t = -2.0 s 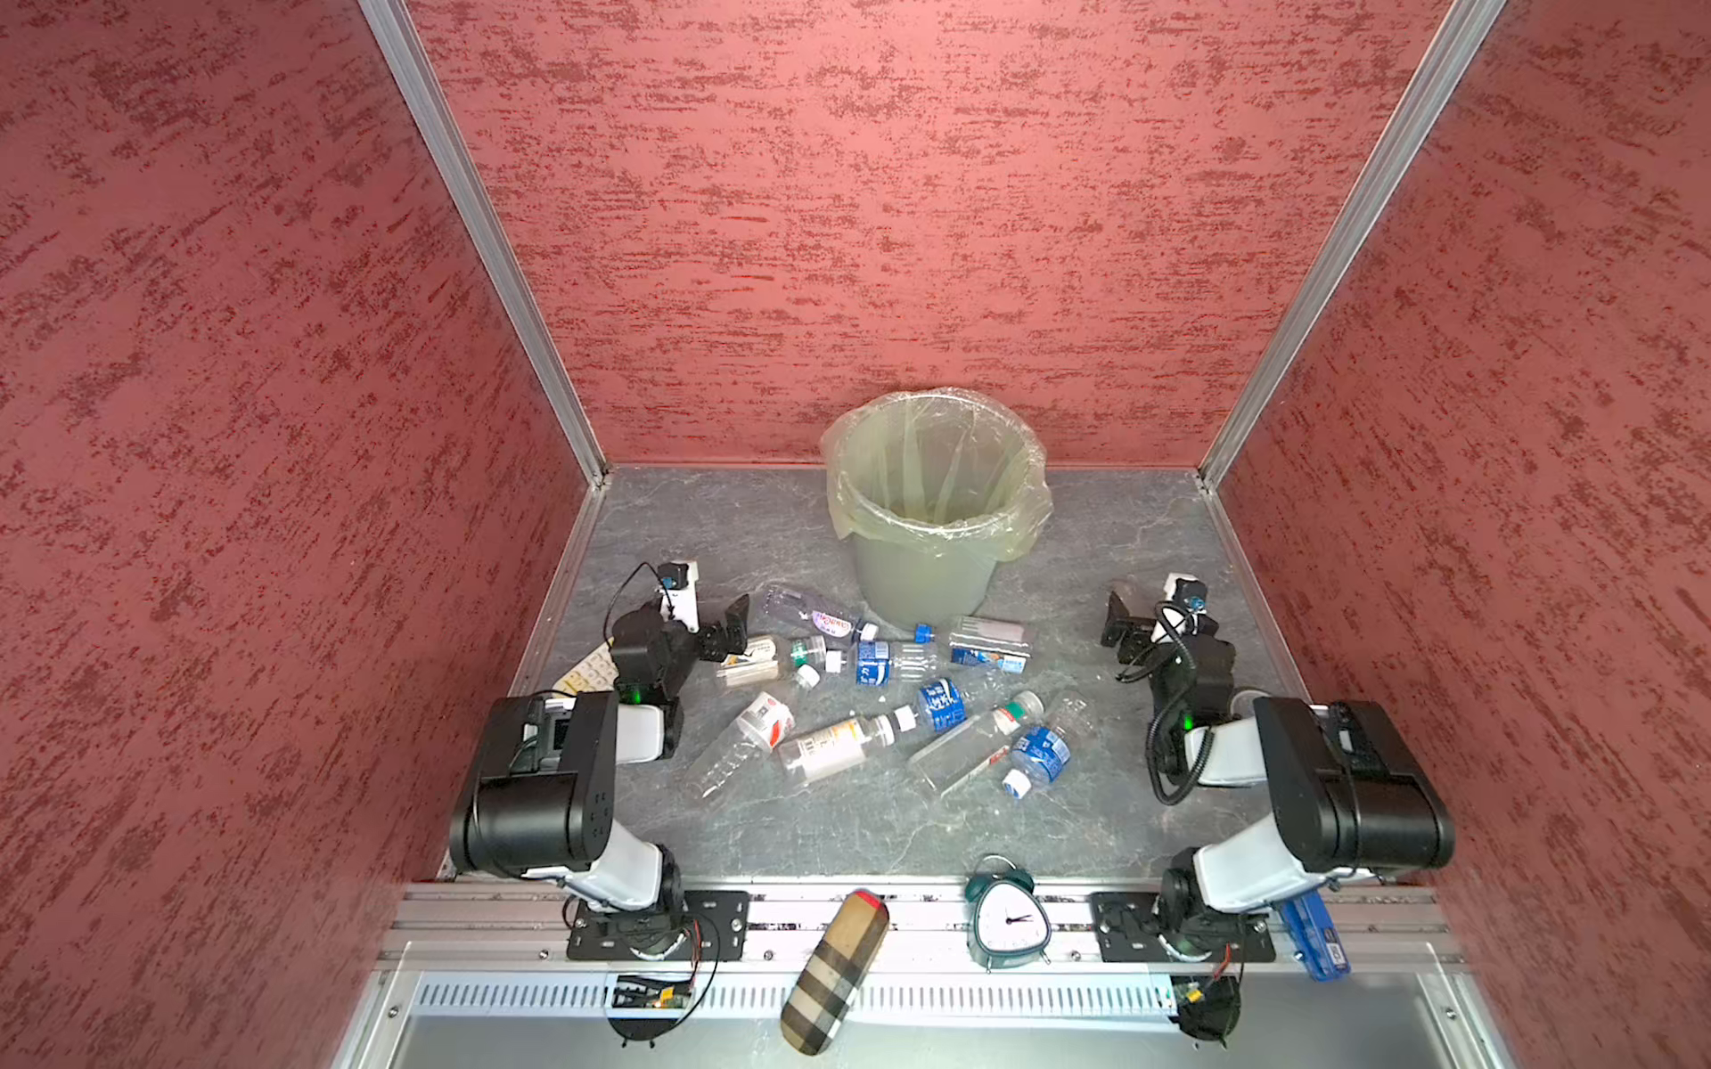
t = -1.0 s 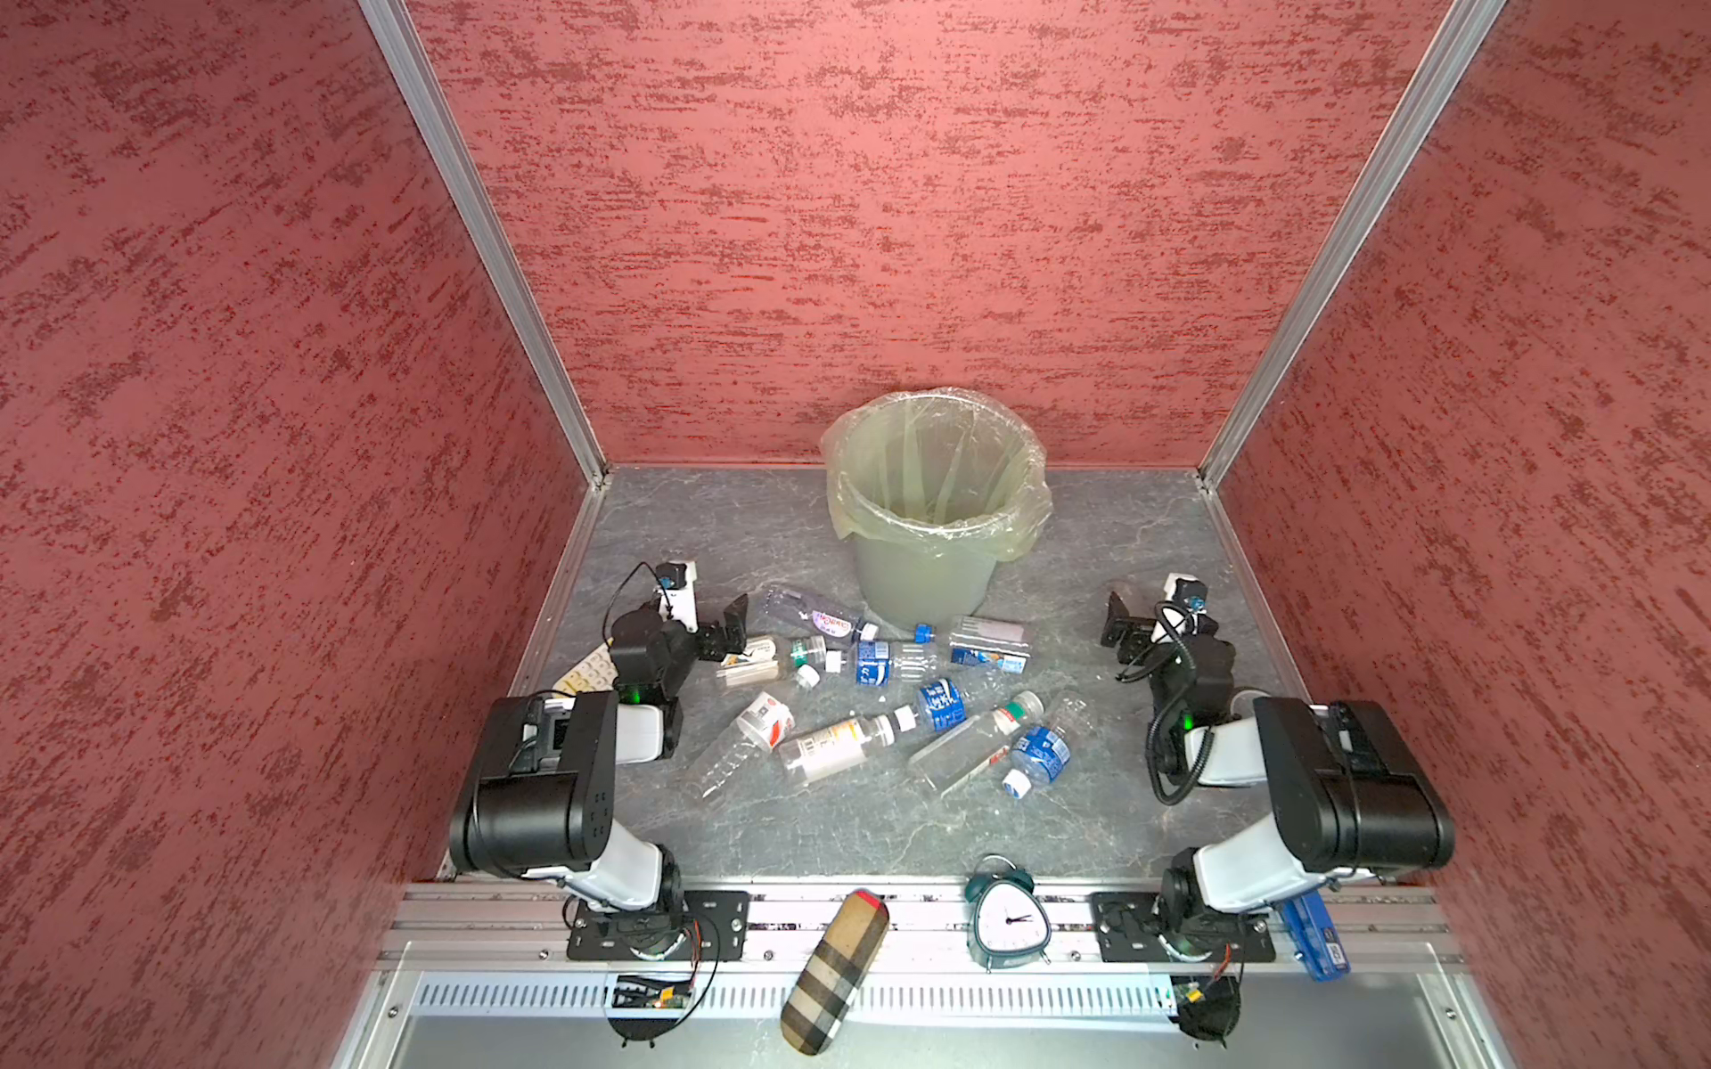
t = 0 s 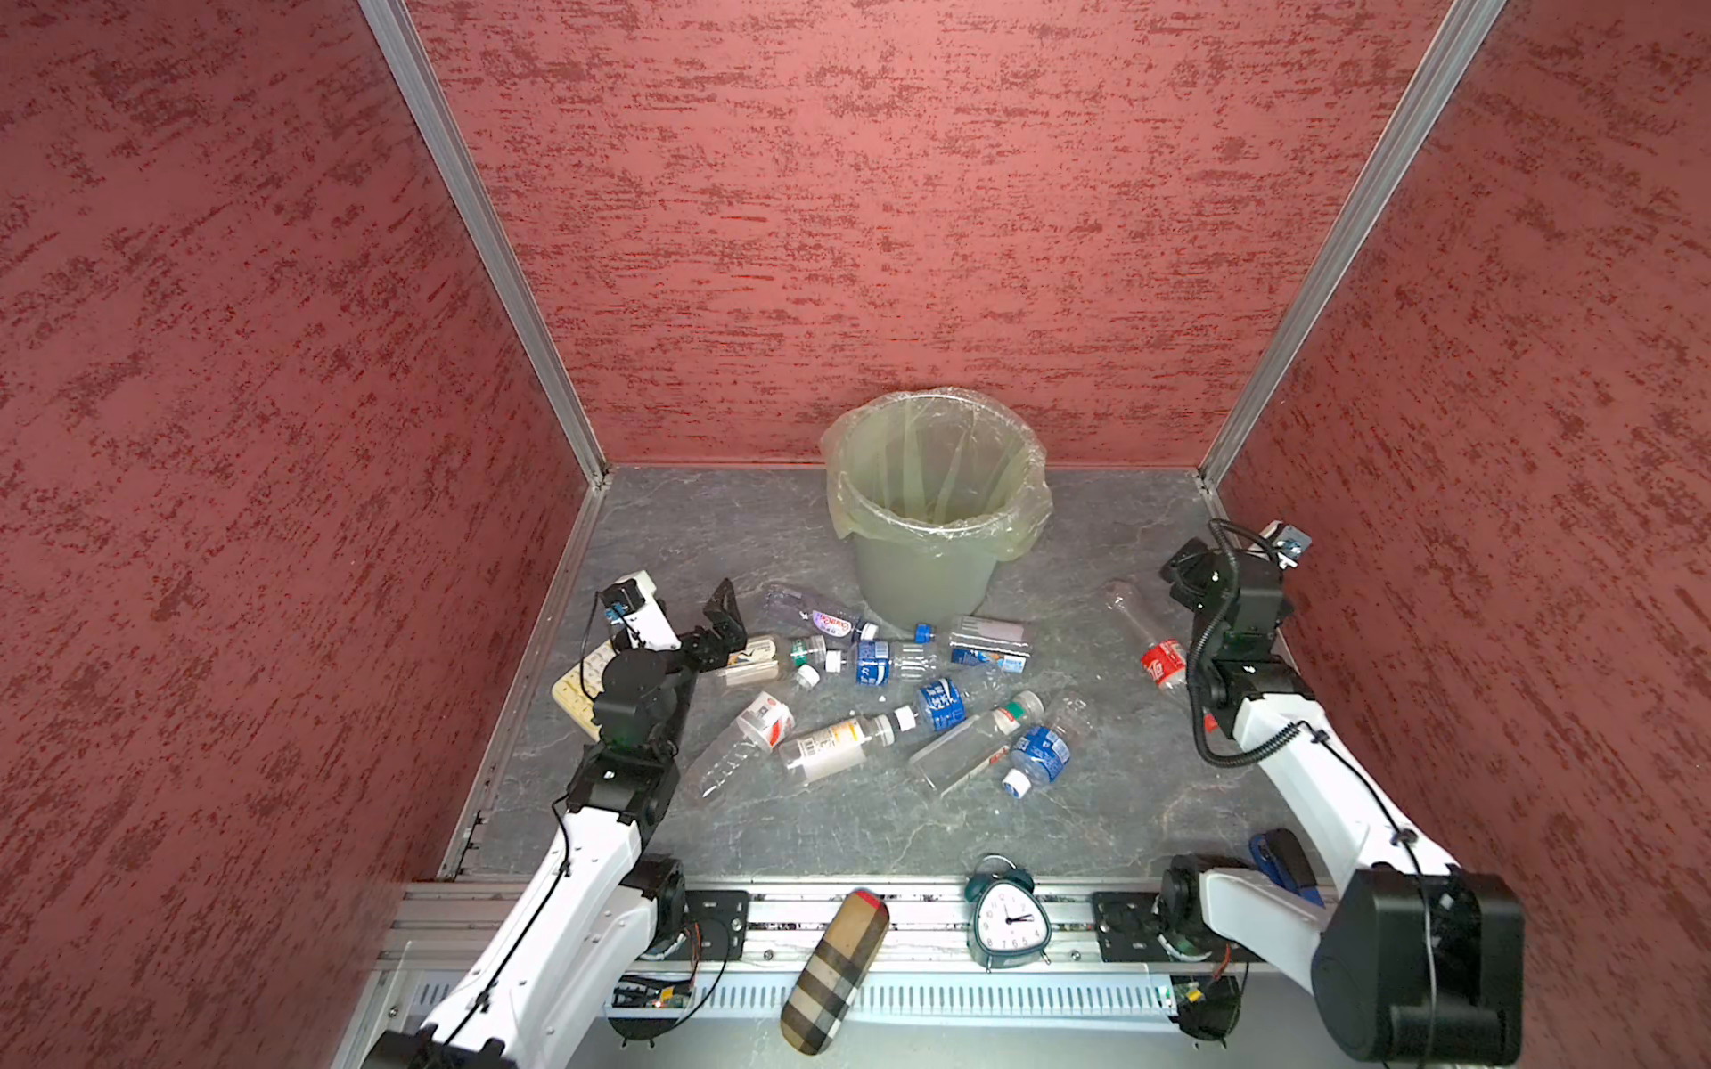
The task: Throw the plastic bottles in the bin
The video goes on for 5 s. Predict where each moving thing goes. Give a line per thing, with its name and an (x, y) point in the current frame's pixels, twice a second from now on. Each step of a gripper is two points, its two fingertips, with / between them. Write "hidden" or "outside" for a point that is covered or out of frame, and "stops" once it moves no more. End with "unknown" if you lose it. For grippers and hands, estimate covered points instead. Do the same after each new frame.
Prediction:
clear bottle with red cap: (1158, 649) (1158, 649) (1142, 657) (1131, 660) (1122, 659) (1114, 658) (1115, 645) (1115, 627) (1079, 621) (1025, 449) (941, 436)
robot's left gripper: (666, 602)/(729, 584) (718, 669)/(779, 662) (736, 679)/(795, 675) (736, 675)/(793, 670) (737, 676)/(794, 671) (736, 677)/(792, 670) (737, 682)/(793, 674) (749, 677)/(800, 674) stops
robot's right gripper: (1192, 543)/(1256, 584) (1133, 601)/(1198, 628) (1119, 627)/(1182, 651) (1100, 639)/(1160, 658) (1097, 645)/(1147, 659) (1101, 648)/(1137, 656) (1120, 618)/(1156, 627) (1108, 608)/(1145, 615) (1056, 618)/(1090, 614) (1010, 467)/(1046, 463) (945, 354)/(1019, 355)

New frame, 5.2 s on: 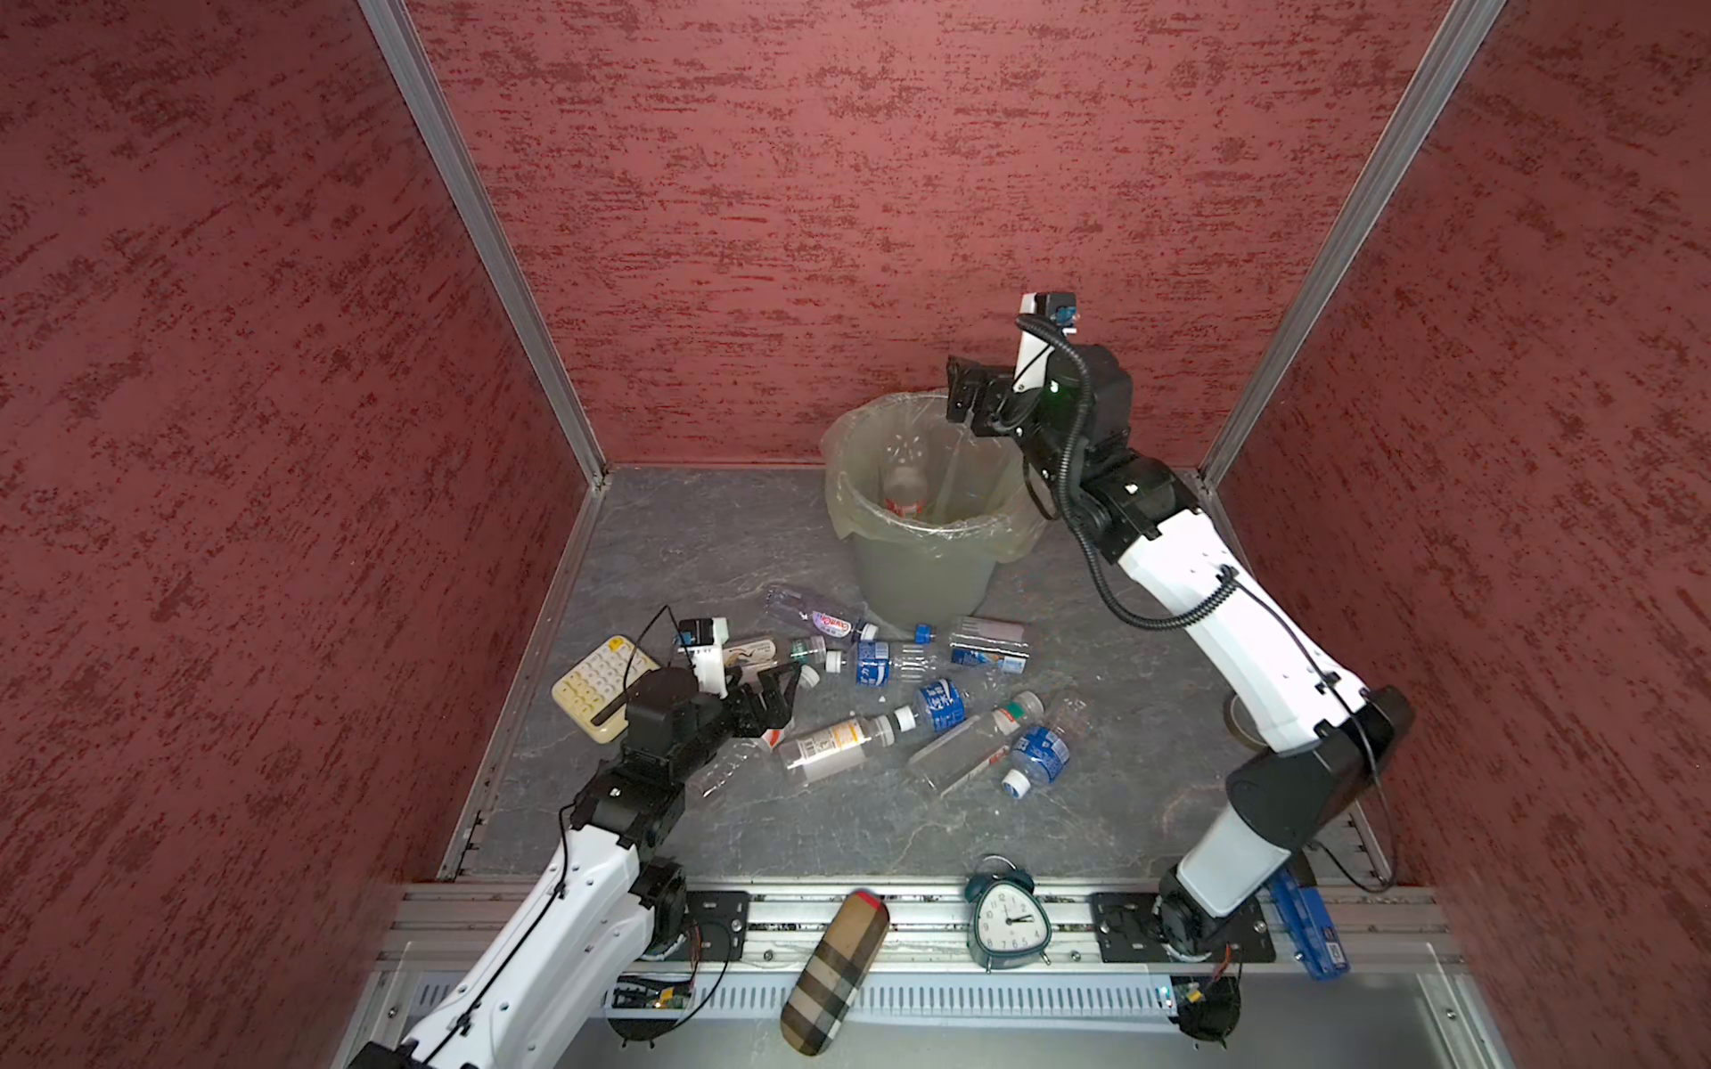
bottle with white and yellow label: (834, 748) (834, 748) (834, 748) (834, 748) (834, 748) (837, 750) (839, 751) (838, 749) (838, 747) (832, 739) (810, 717)
robot's left gripper: (743, 669)/(798, 667) (737, 678)/(793, 673) (738, 677)/(795, 674) (776, 707)/(836, 712) (802, 725)/(864, 740) (814, 730)/(874, 747) (819, 736)/(874, 751) (822, 746)/(867, 757) (817, 756)/(860, 766) (818, 749)/(855, 757) (799, 728)/(835, 735)
robot's right gripper: (960, 359)/(1035, 361) (1006, 449)/(1081, 449) (1028, 533)/(1098, 533) (1027, 571)/(1095, 570) (1033, 605)/(1100, 606) (1034, 609)/(1102, 609) stops

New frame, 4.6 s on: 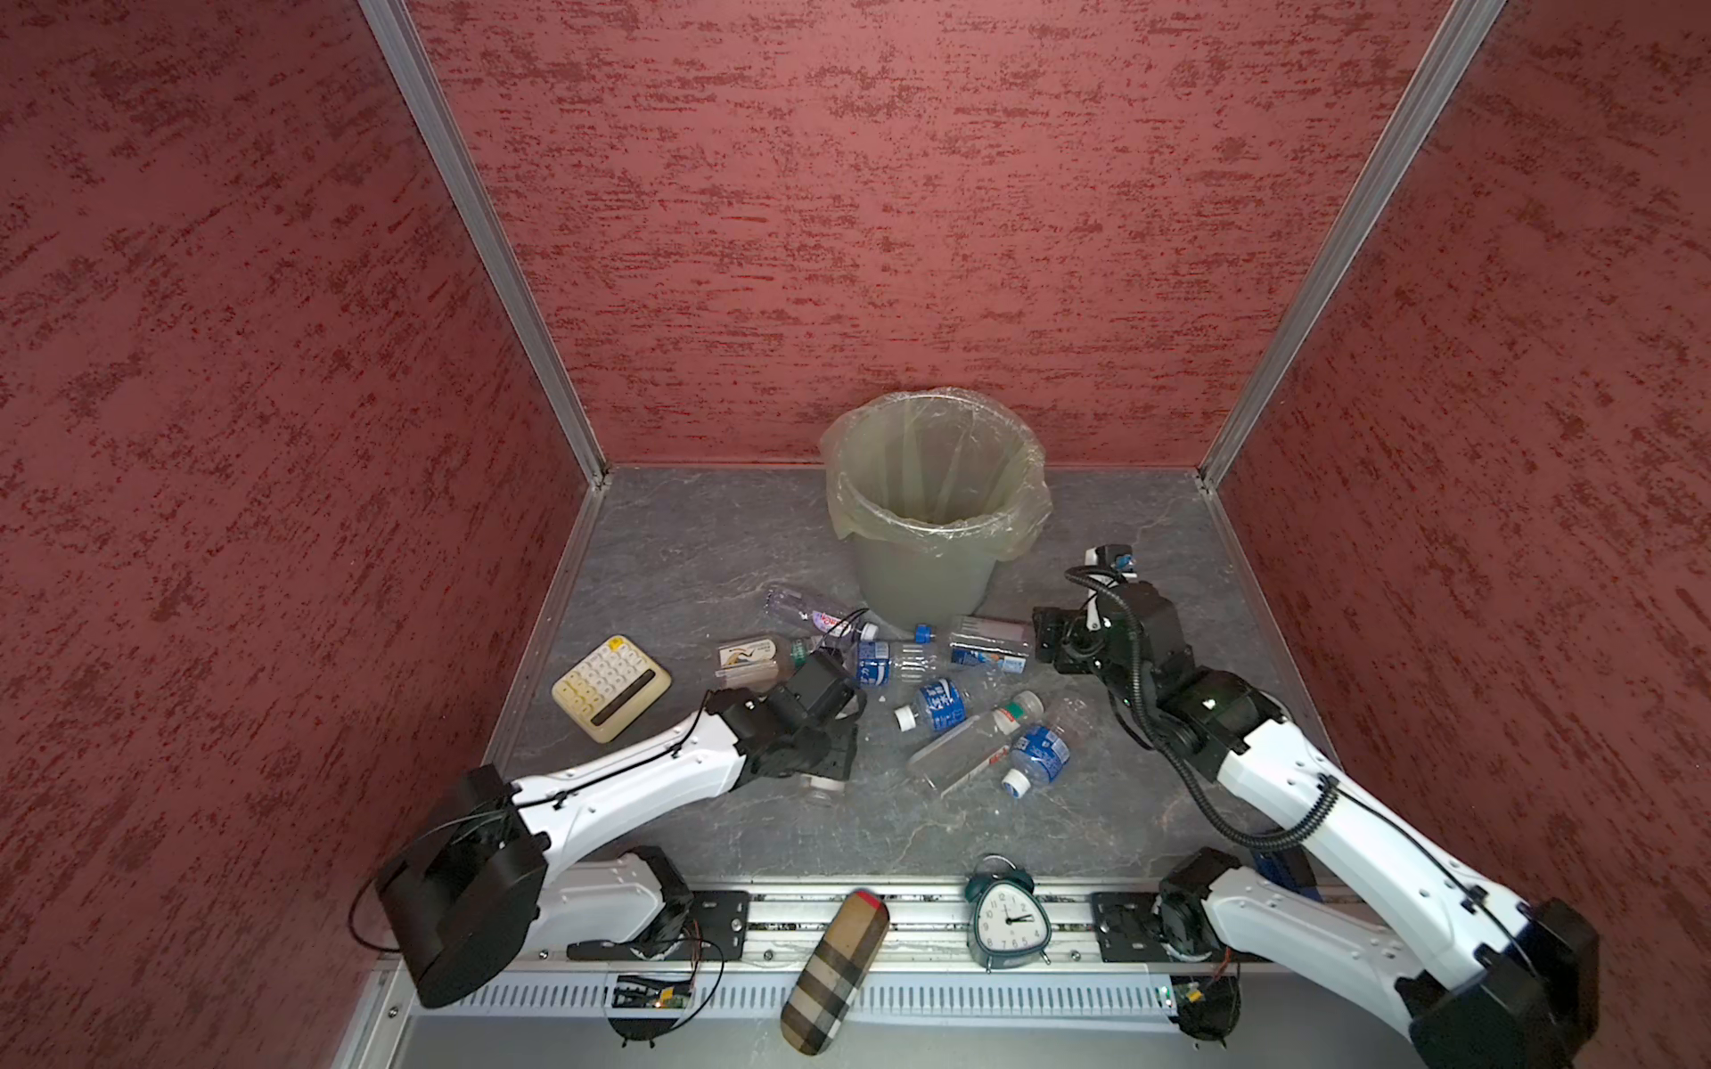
bottle with white and yellow label: (829, 735) (806, 712) (808, 659) (838, 569) (922, 412) hidden hidden hidden hidden hidden hidden
robot's left gripper: (816, 744)/(852, 752) (794, 722)/(830, 729) (777, 693)/(814, 700) (831, 563)/(871, 572) (869, 376)/(932, 375) (827, 420)/(894, 426) (804, 496)/(869, 502) (778, 581)/(842, 588) (776, 631)/(838, 638) (780, 644)/(840, 650) (777, 656)/(837, 661)
robot's right gripper: (1036, 612)/(1097, 613) (1033, 619)/(1094, 619) (1031, 625)/(1091, 625) (1035, 625)/(1094, 626) (1044, 625)/(1107, 629) (1044, 639)/(1106, 648) (1046, 665)/(1107, 683) (1039, 705)/(1095, 726) (1030, 721)/(1084, 743) (1033, 733)/(1084, 754) (1038, 736)/(1084, 755)

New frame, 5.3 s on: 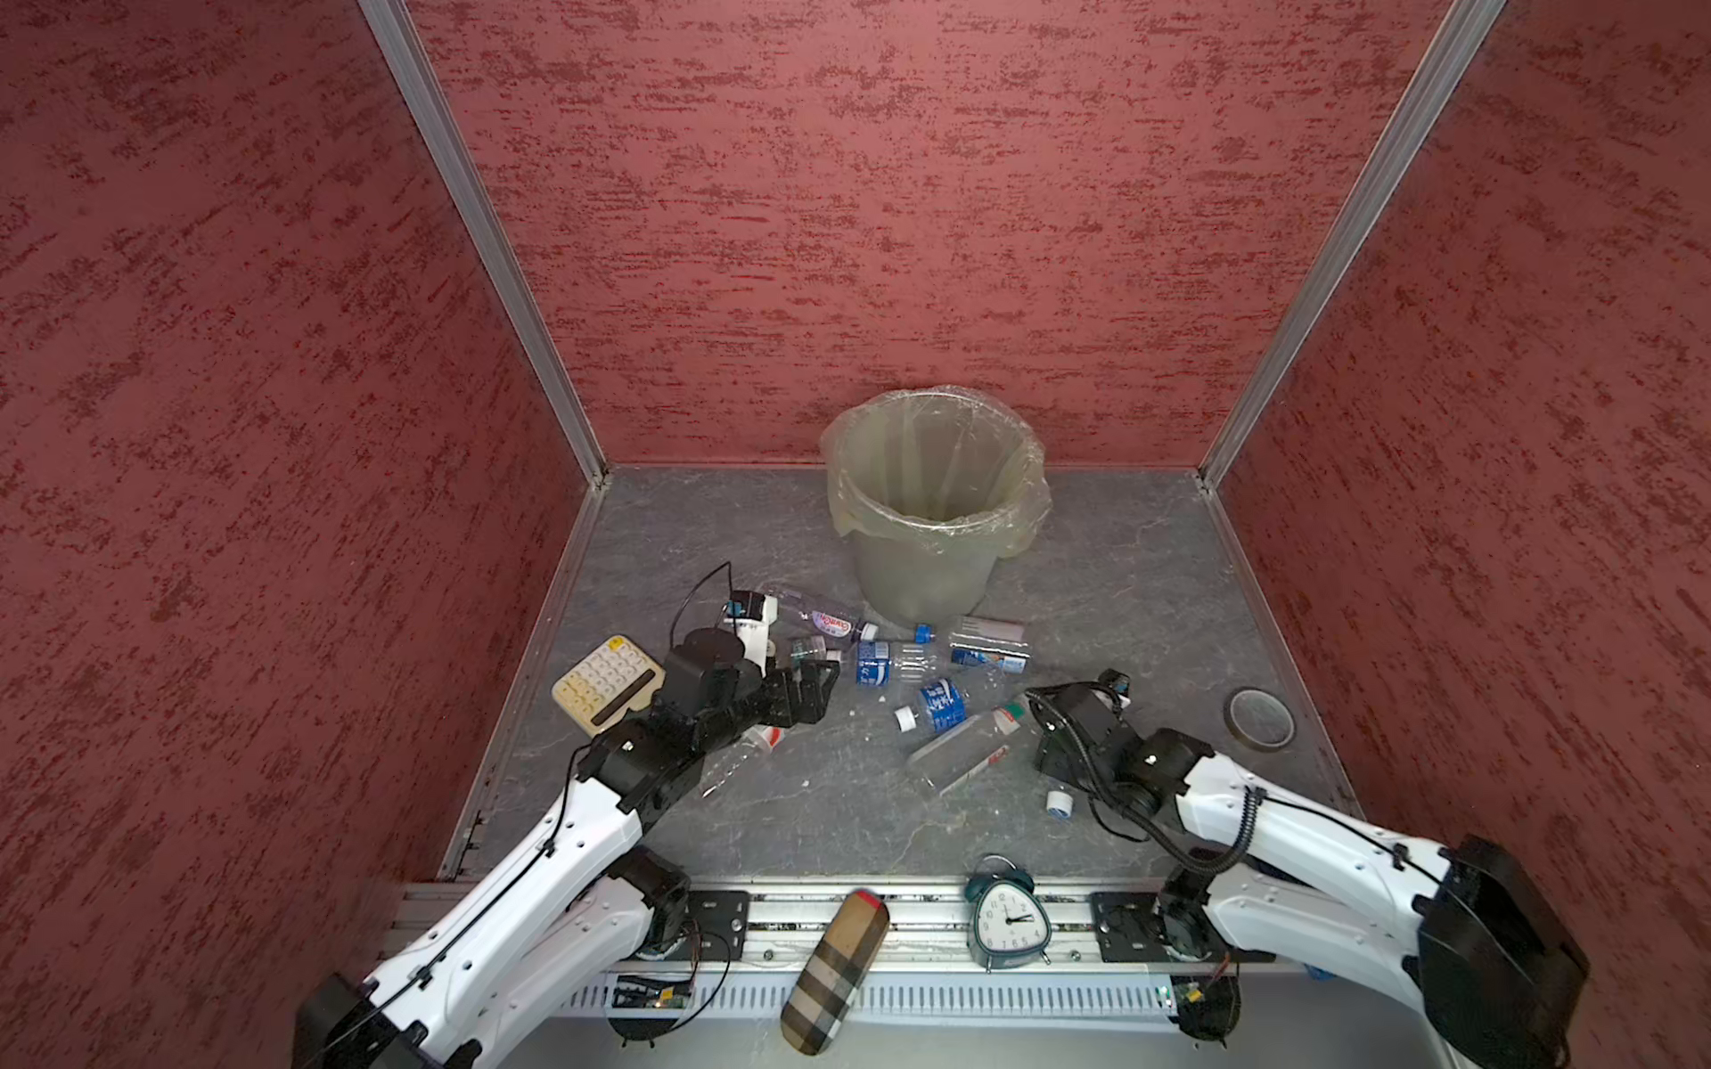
blue-label bottle with white cap: (1067, 756) (1067, 751) (1070, 724) (1073, 685) (1075, 640) (1055, 540) (959, 415) hidden hidden hidden hidden
robot's left gripper: (778, 663)/(838, 668) (776, 669)/(836, 674) (774, 679)/(835, 685) (769, 692)/(831, 699) (771, 704)/(833, 713) (775, 709)/(838, 717) (773, 705)/(835, 714) (761, 707)/(826, 711) (744, 700)/(813, 701) (731, 708)/(800, 703) (739, 725)/(805, 718)
robot's right gripper: (1042, 743)/(1088, 762) (1042, 738)/(1084, 754) (1045, 719)/(1086, 731) (1047, 682)/(1088, 687) (1055, 645)/(1095, 643) (1034, 543)/(1079, 537) (945, 345)/(1020, 347) (997, 375)/(1077, 376) (999, 495)/(1070, 496) (1016, 528)/(1084, 533) (1023, 539)/(1091, 544)

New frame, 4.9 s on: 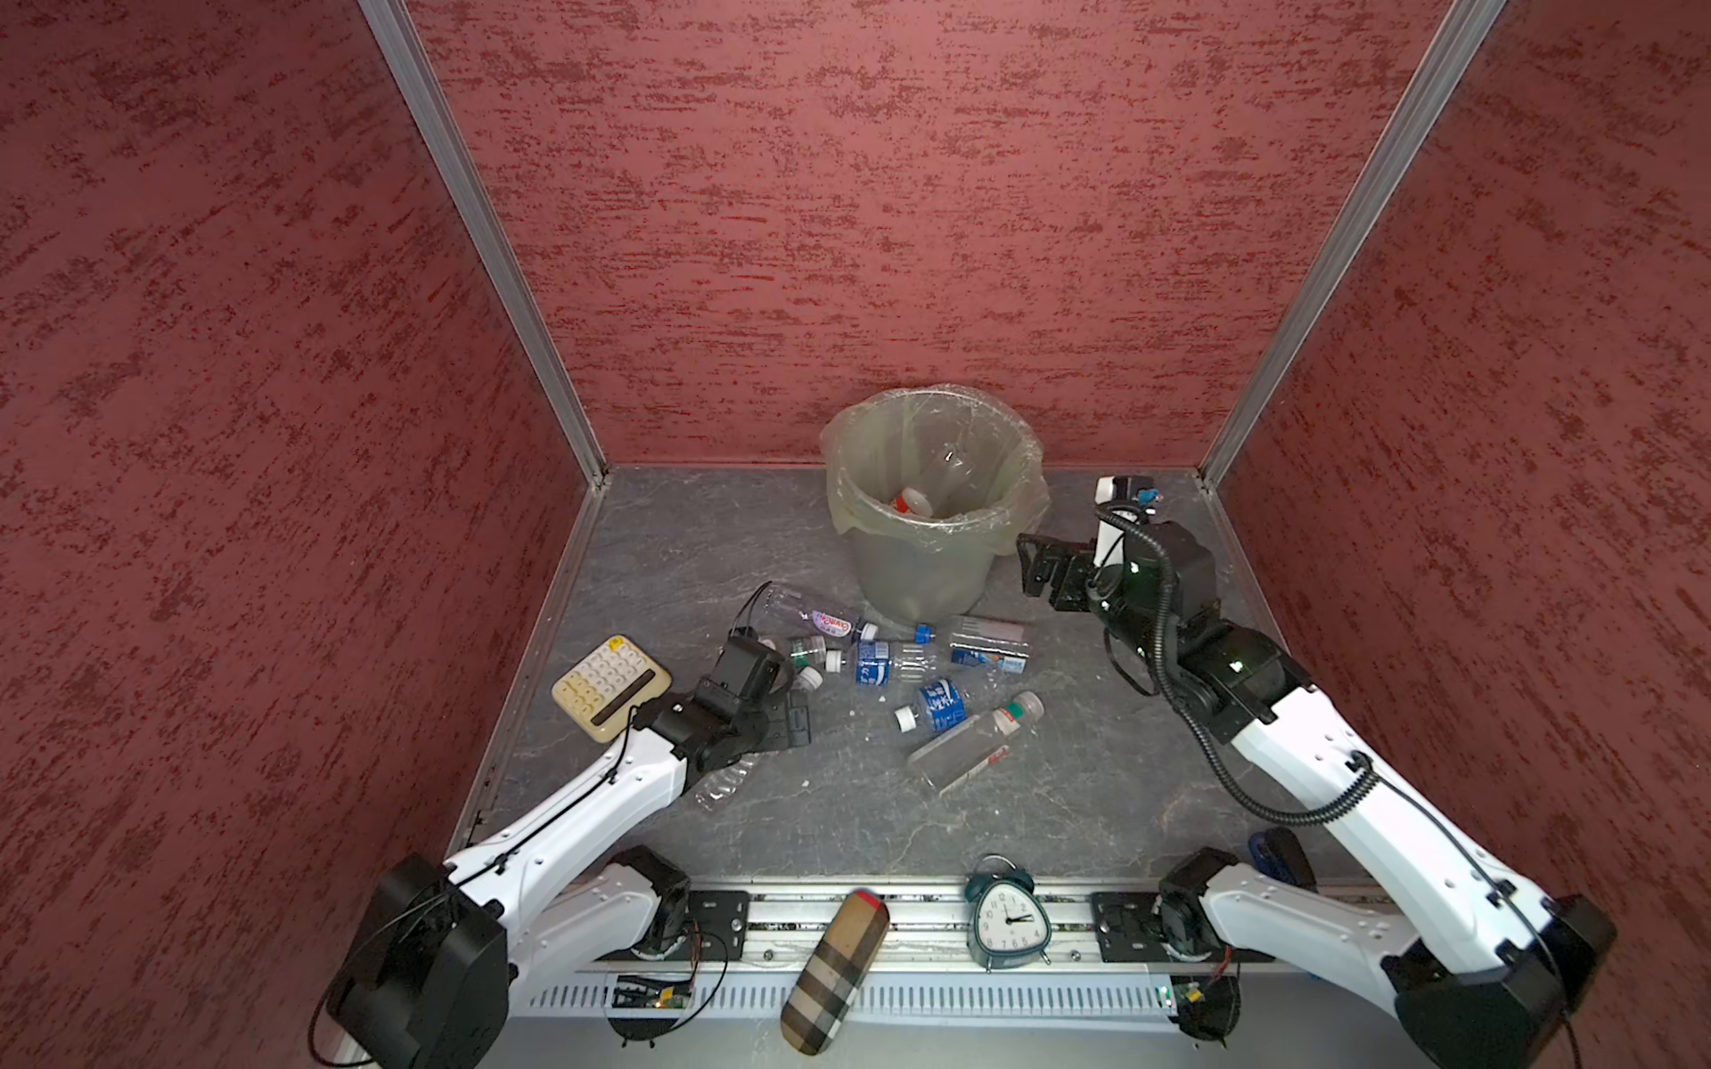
tall bottle with red and white label: (754, 740) (764, 747) (770, 751) (768, 751) (767, 751) (774, 752) (786, 746) (794, 723) (793, 704) (787, 685) (805, 612)
robot's left gripper: (737, 723)/(804, 716) (746, 736)/(811, 730) (753, 746)/(813, 742) (747, 747)/(805, 743) (748, 747)/(800, 743) (754, 748)/(799, 745) (778, 740)/(816, 741) (781, 725)/(818, 728) (778, 712)/(814, 716) (769, 690)/(807, 697) (772, 637)/(812, 643)
robot's right gripper: (1023, 538)/(1091, 544) (1022, 539)/(1090, 545) (1025, 556)/(1080, 561) (1028, 585)/(1087, 590) (1032, 626)/(1091, 632) (1033, 632)/(1092, 639) (1035, 640)/(1094, 647) (1036, 644)/(1095, 651) (1040, 659)/(1098, 666) stops

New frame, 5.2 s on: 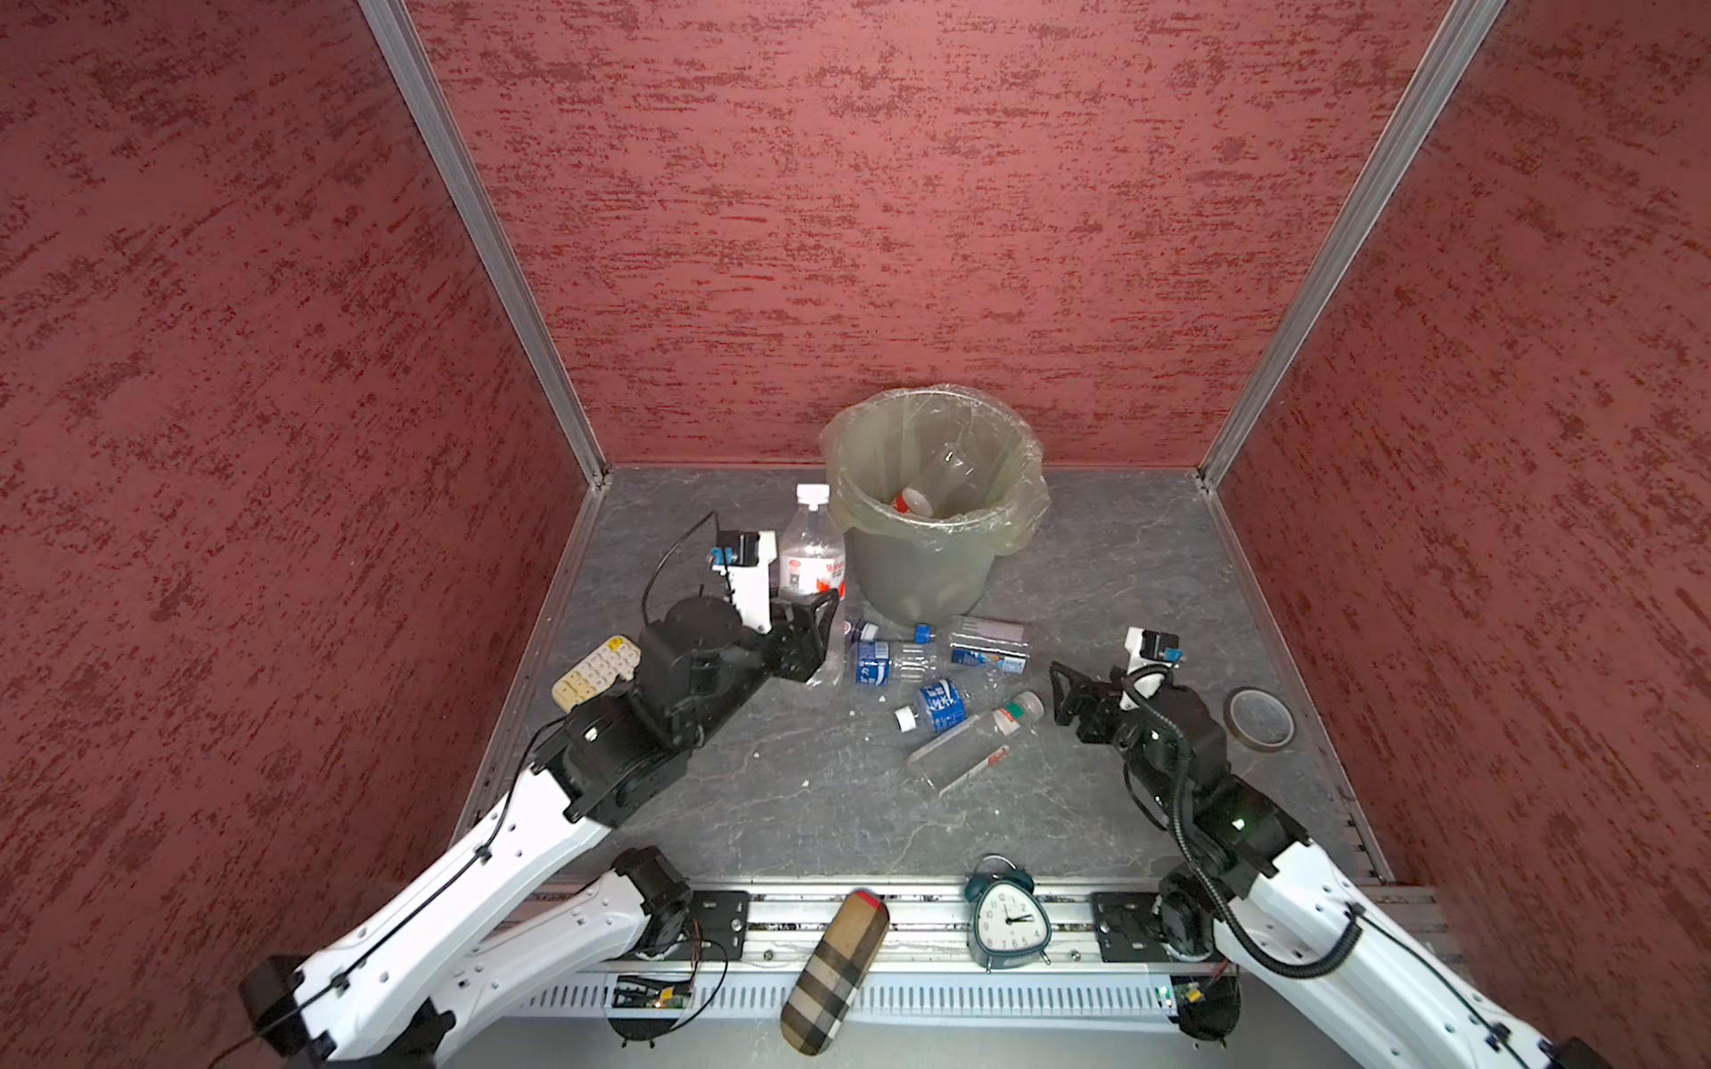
tall bottle with red and white label: (813, 583) (891, 440) (910, 510) stops
robot's left gripper: (796, 589)/(836, 595) (860, 353)/(928, 344) (831, 395)/(899, 391) (816, 452)/(881, 453) (841, 560)/(904, 580) (879, 646)/(938, 685) (925, 710)/(978, 759) (940, 728)/(989, 775) (938, 733)/(986, 780) stops

